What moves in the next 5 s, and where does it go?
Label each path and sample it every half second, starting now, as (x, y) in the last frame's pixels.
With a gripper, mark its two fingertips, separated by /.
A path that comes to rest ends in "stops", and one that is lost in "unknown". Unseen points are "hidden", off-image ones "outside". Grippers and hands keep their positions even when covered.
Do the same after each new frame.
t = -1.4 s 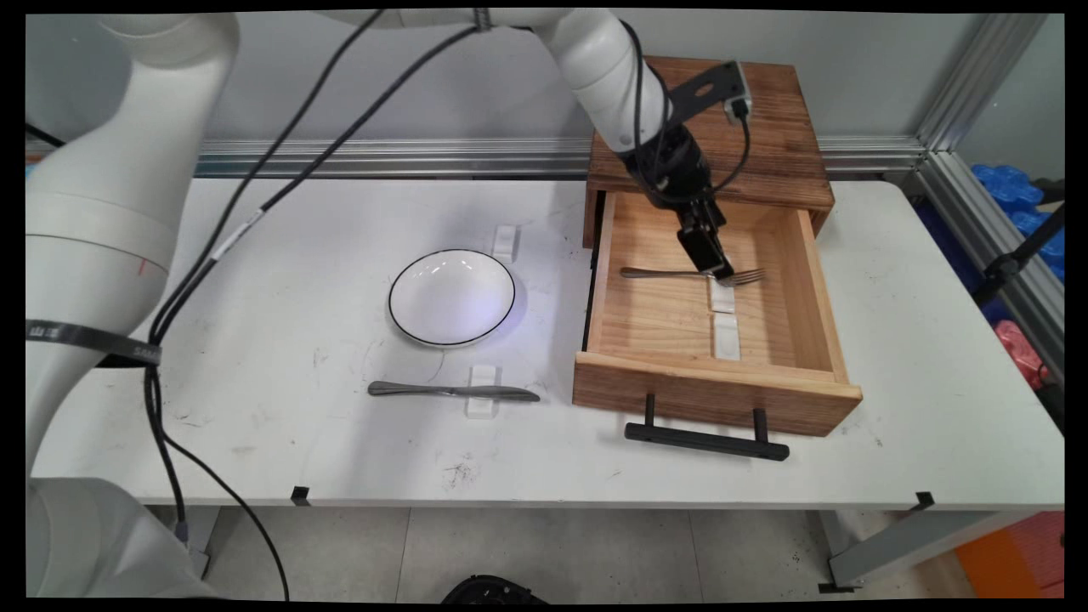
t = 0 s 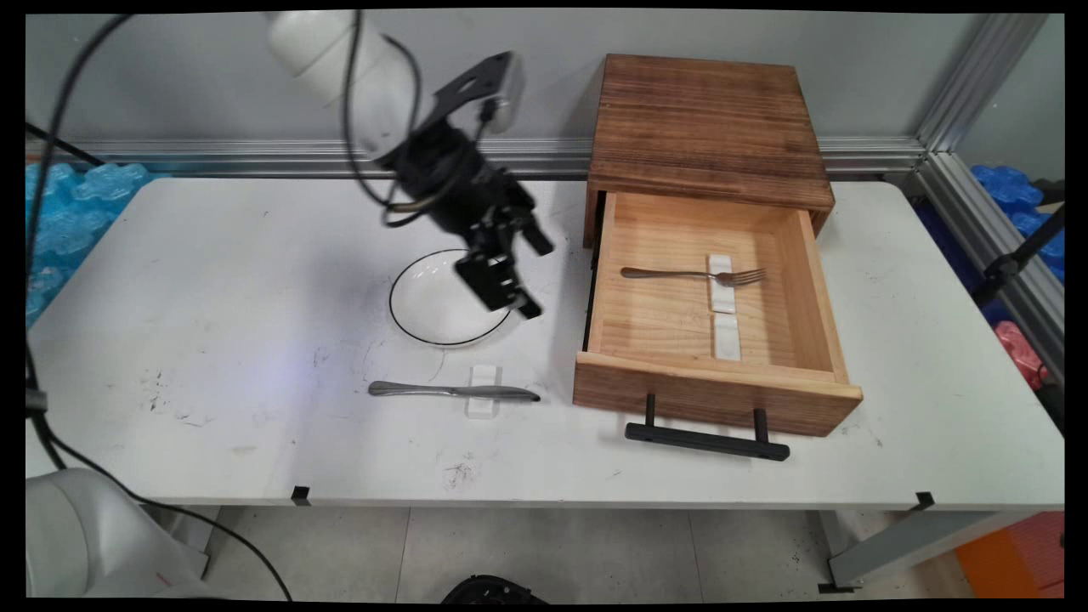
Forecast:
black robot gripper: (536, 313)/(547, 250) (459, 350)/(480, 284) (408, 374)/(435, 306) (370, 401)/(397, 333) (359, 420)/(381, 352) (391, 414)/(407, 348) (422, 414)/(435, 348) (435, 417)/(446, 352) stops

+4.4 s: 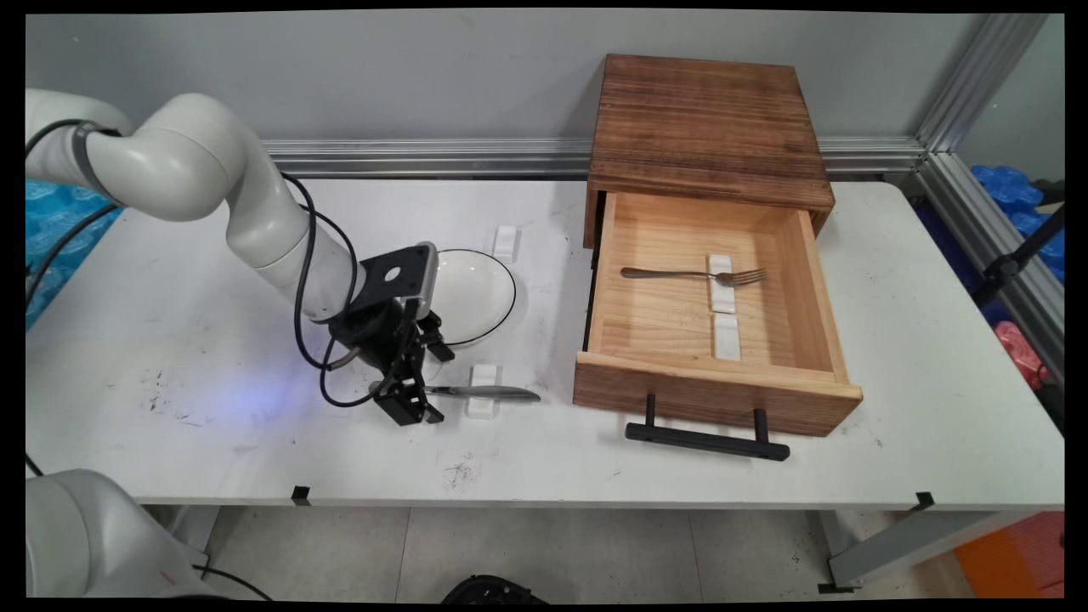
silver table knife: (454, 393) (454, 393) (454, 393) (454, 393) (454, 393) (456, 391) (456, 393) (452, 391) (451, 377) (455, 346) (479, 308)
black robot gripper: (440, 418)/(451, 357) (440, 418)/(450, 357) (439, 420)/(449, 359) (439, 422)/(449, 360) (445, 416)/(453, 366) (454, 398)/(456, 386) (454, 399)/(457, 387) (449, 400)/(454, 386) (445, 386)/(451, 374) (450, 354)/(457, 342) (473, 316)/(479, 303)

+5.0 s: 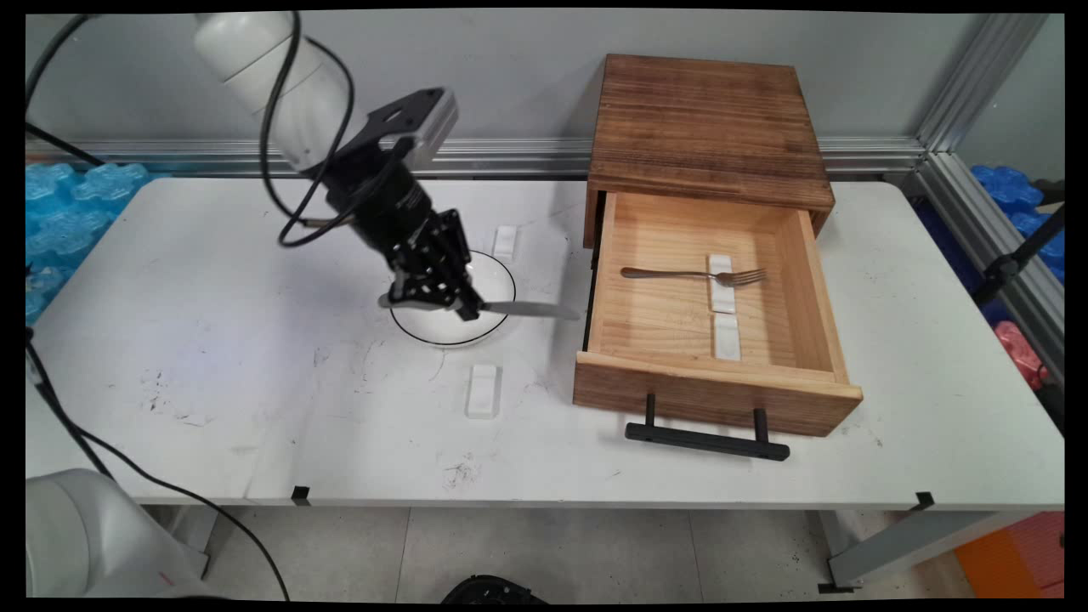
silver table knife: (479, 308) (548, 278) (612, 266) (666, 272) (700, 286) (721, 302) (724, 308) (724, 314) (722, 320) stops
black robot gripper: (473, 316)/(479, 303) (540, 287)/(544, 272) (604, 276)/(607, 261) (659, 282)/(661, 267) (692, 296)/(692, 280) (711, 310)/(711, 295) (716, 317)/(714, 302) (715, 324)/(715, 309) (714, 329)/(714, 313) stops

